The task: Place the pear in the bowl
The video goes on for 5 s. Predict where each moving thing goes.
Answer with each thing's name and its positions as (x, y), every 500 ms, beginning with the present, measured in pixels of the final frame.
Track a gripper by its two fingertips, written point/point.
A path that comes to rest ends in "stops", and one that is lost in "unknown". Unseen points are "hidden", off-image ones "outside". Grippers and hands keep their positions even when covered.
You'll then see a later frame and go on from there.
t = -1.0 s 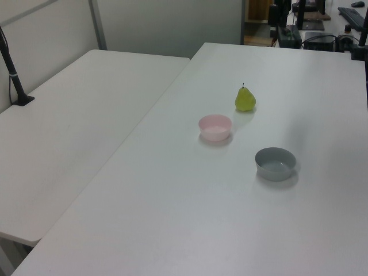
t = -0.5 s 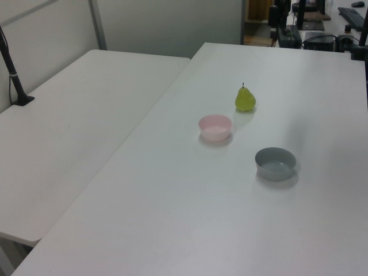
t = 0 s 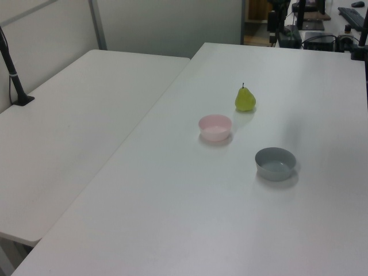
green pear: (246, 99) (246, 99) (246, 99) (245, 99) (245, 96) (244, 81) (240, 67) (230, 76) (220, 94) (214, 115) (214, 124)
gripper: (280, 33)/(273, 43) (262, 42)/(254, 52) (250, 68)/(243, 80) (246, 92)/(242, 106) (246, 95)/(244, 105) (245, 79)/(242, 89) (245, 59)/(241, 69) (231, 75)/(227, 85) (222, 88)/(219, 99) (215, 112)/(211, 123) (215, 112)/(210, 128)

